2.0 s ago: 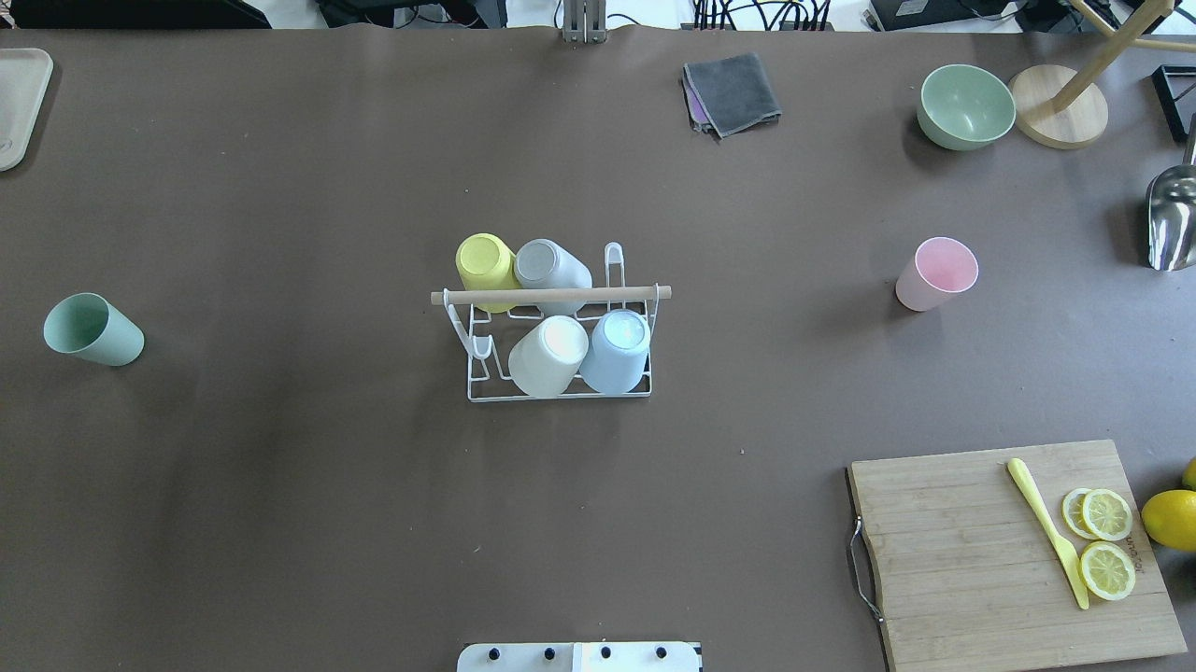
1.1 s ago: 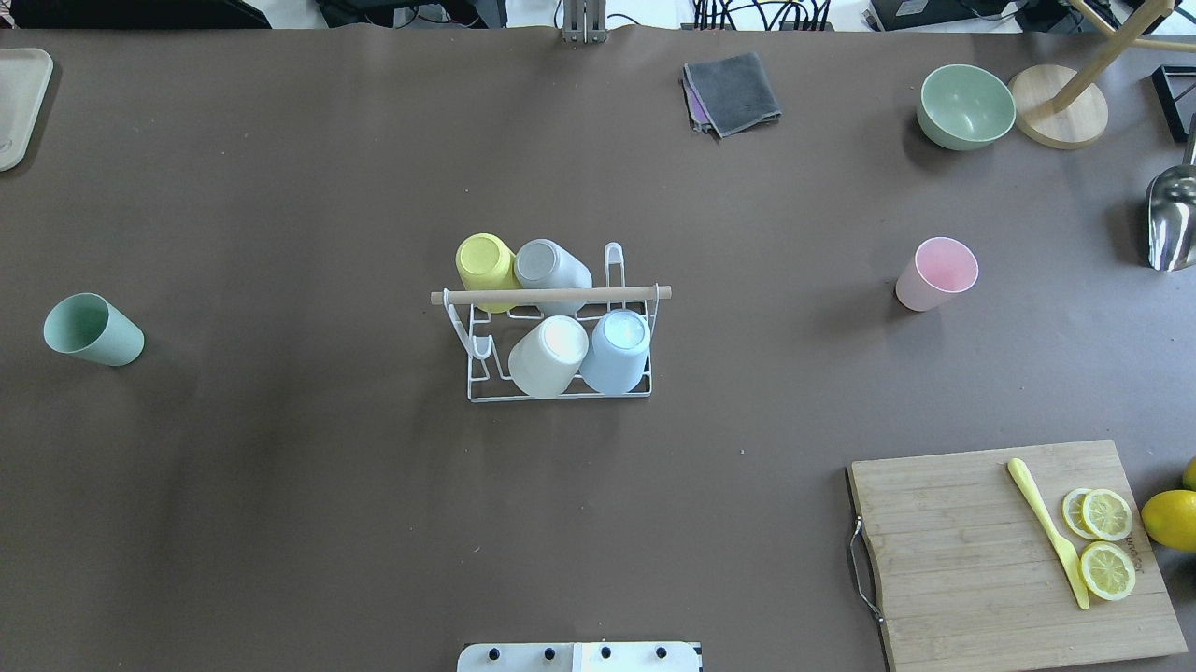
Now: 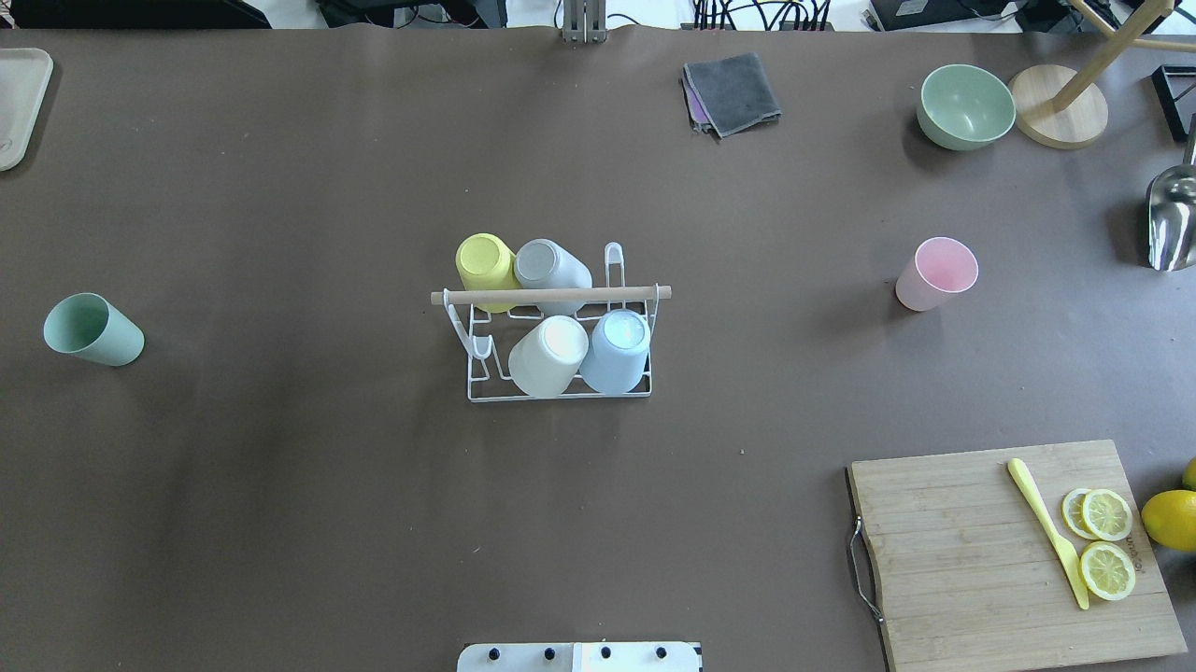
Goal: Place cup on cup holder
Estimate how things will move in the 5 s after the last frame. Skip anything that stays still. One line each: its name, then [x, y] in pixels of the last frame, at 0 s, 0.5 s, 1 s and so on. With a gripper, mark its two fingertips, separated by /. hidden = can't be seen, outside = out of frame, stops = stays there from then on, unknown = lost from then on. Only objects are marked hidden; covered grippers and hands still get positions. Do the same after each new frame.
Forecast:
robot's left gripper: outside outside outside outside outside/[62, 195] [40, 228]/[103, 248] [53, 259]/[114, 279] [63, 279]/[122, 299] [81, 302]/[140, 317] [82, 327]/[139, 343] [74, 326]/[129, 346]
robot's right gripper: outside outside [1116, 243]/[1171, 200] [1006, 244]/[1047, 191] [942, 241]/[966, 184] [900, 262]/[911, 202] [892, 293]/[894, 235] [892, 296]/[888, 238] [889, 307]/[880, 250] [894, 310]/[883, 252] [899, 306]/[890, 246]

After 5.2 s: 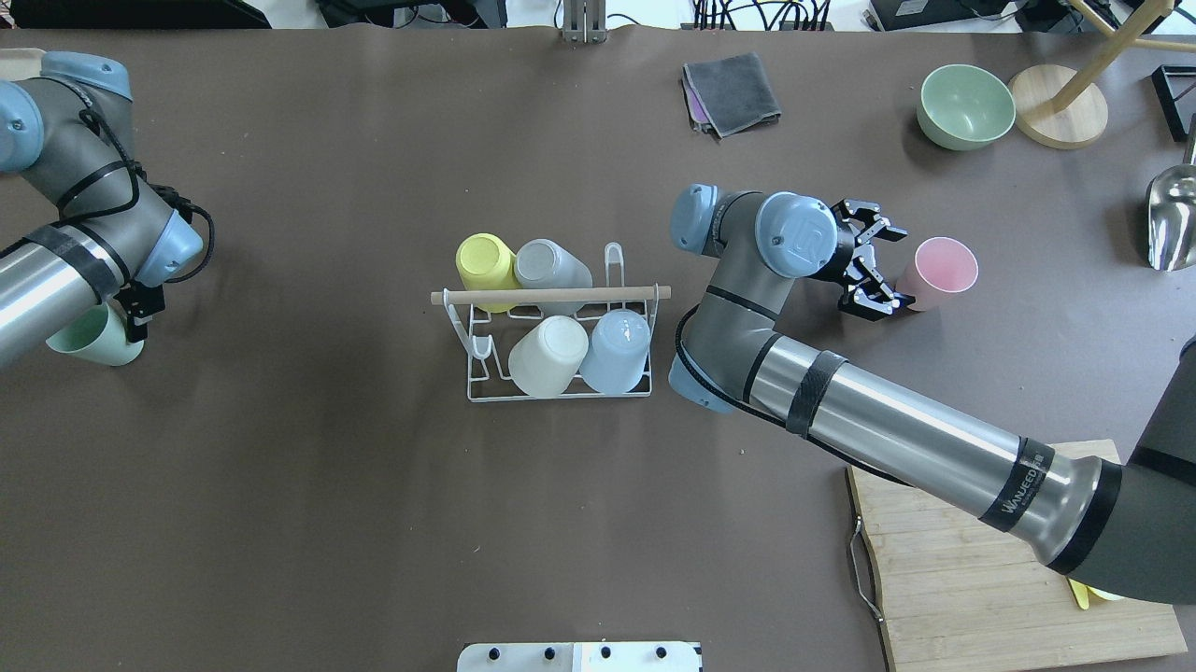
mint green cup: [95, 330] [95, 330] [95, 330] [95, 330] [95, 330] [94, 330] [80, 321] [34, 285] [18, 225] [4, 161] [63, 127]
pink cup: [936, 274] [936, 274] [936, 274] [936, 274] [936, 274] [937, 274] [941, 274] [943, 274] [948, 274] [953, 274] [961, 270]
robot's left gripper: [78, 318]/[132, 339] [98, 313]/[149, 340] [94, 321]/[140, 349] [79, 319]/[125, 347] [84, 324]/[130, 352] [91, 333]/[134, 360] [82, 333]/[115, 356] [28, 295]/[63, 318] outside/[0, 228] outside/[13, 184] [54, 111]/[101, 148]
robot's right gripper: [903, 303]/[894, 243] [914, 300]/[905, 240] [924, 304]/[915, 244] [929, 307]/[920, 247] [934, 309]/[925, 249] [940, 313]/[930, 253] [943, 315]/[934, 255] [946, 315]/[936, 255] [951, 312]/[942, 253] [959, 315]/[949, 256] [963, 306]/[955, 259]

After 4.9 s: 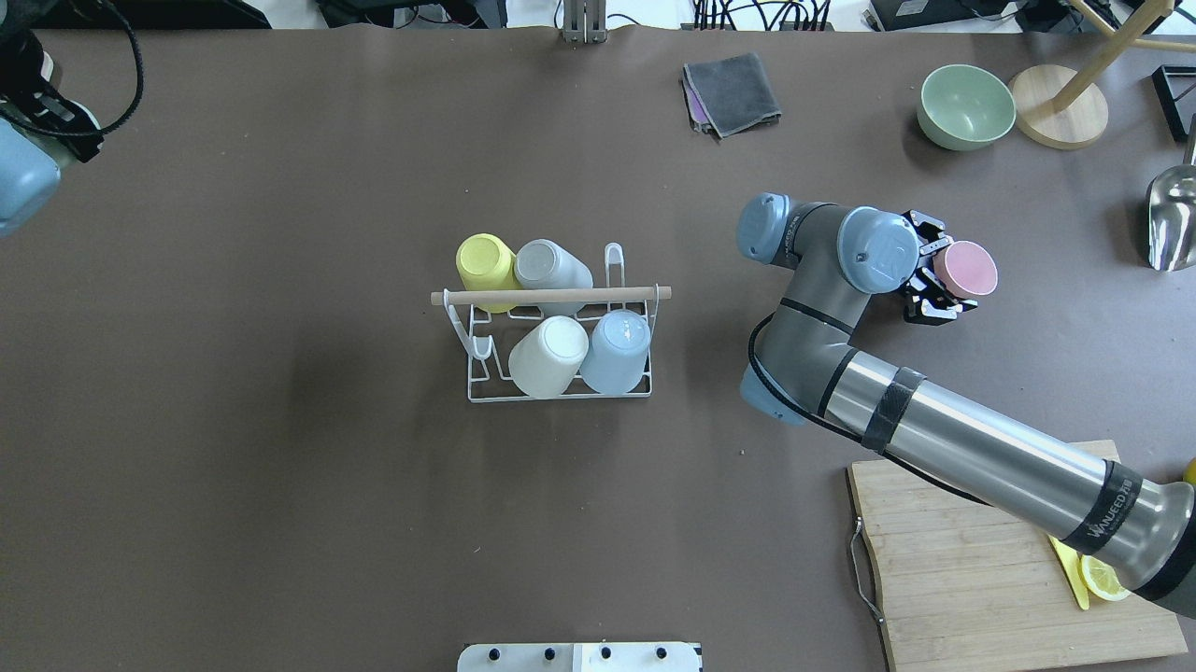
mint green cup: [47, 133] [141, 98] [235, 57] [338, 109] [384, 166] [420, 230] [448, 280] [463, 310] [473, 323] [477, 323] [478, 315]
pink cup: [957, 274] [979, 247] [1040, 213] [1082, 198] hidden [1048, 211] [1016, 218] [970, 220] [927, 207] [890, 194] [856, 186]
robot's left gripper: [35, 116]/[83, 153] [142, 72]/[189, 107] [230, 23]/[275, 58] [345, 86]/[389, 122] [373, 122]/[422, 156] [412, 188]/[464, 224] [437, 246]/[490, 284] [451, 276]/[503, 315] [464, 293]/[514, 332] [469, 288]/[519, 327] [465, 276]/[516, 314]
robot's right gripper: [962, 309]/[953, 258] [982, 280]/[974, 236] [1036, 246]/[1032, 199] [1079, 238]/[1084, 190] [1087, 242]/[1097, 196] [1062, 246]/[1069, 199] [1010, 268]/[1012, 224] [957, 262]/[952, 216] [906, 245]/[897, 196] [862, 227]/[857, 178] [827, 221]/[825, 172]

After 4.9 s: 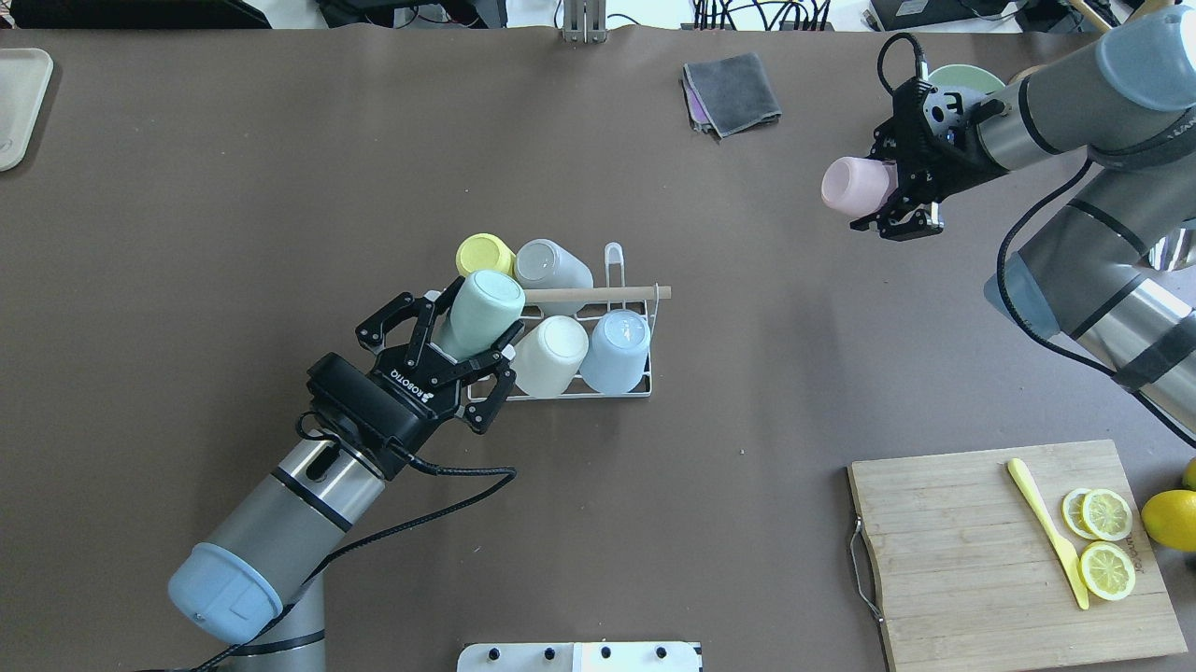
mint green cup: [478, 317] [473, 304] [488, 306] [490, 302] [485, 301] [484, 309] [480, 345] [478, 358] stops
pink cup: [865, 189] [814, 171] [791, 156] [737, 168] [712, 164] [692, 146] [660, 154] [644, 164] [621, 198] [617, 211] [614, 222]
robot's left gripper: [466, 279]/[517, 317] [462, 268]/[513, 306] [476, 271]/[526, 308] [480, 269]/[529, 306] [473, 265]/[522, 301] [473, 276]/[521, 312] [467, 286]/[519, 325] [447, 275]/[516, 325] [429, 213]/[504, 266] [390, 84]/[471, 149] [356, 10]/[433, 82]
robot's right gripper: [835, 224]/[833, 174] [789, 209]/[790, 158] [769, 195]/[773, 142] [709, 207]/[720, 153] [671, 199]/[688, 146] [654, 166]/[677, 120] [617, 176]/[643, 133] [596, 191]/[621, 147] [582, 218]/[605, 170] [573, 242]/[594, 191] [573, 249]/[595, 198]

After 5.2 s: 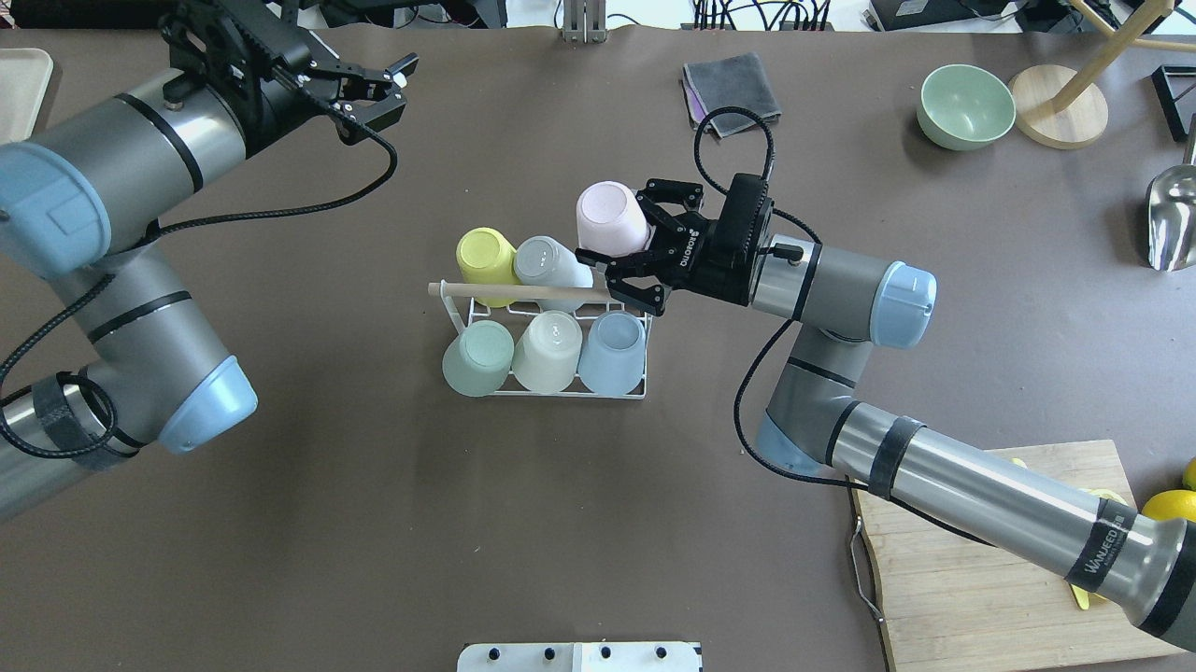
robot's left gripper: outside/[415, 64] [322, 6]/[383, 76] [251, 31]/[311, 92] [229, 45]/[289, 103] [194, 60]/[255, 113] [111, 91]/[176, 139] [54, 145]/[122, 185] outside/[26, 180] outside outside outside

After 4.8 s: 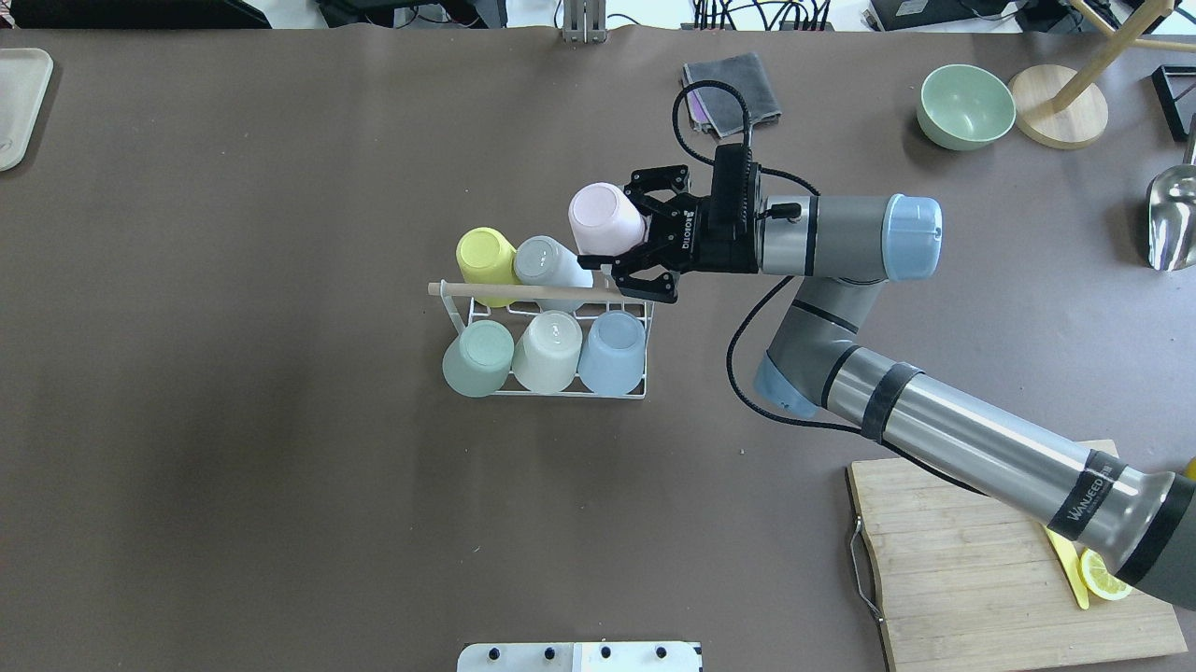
pink cup: [607, 224] [606, 226] [615, 267] stops
robot's right gripper: [575, 258]/[584, 204] [573, 259]/[582, 203] [577, 268]/[589, 194] [578, 268]/[590, 193] [589, 244]/[601, 170] [626, 199]/[642, 135] [703, 187]/[730, 141] [824, 191]/[870, 165] [1008, 215]/[1072, 203] [1194, 308]/outside outside

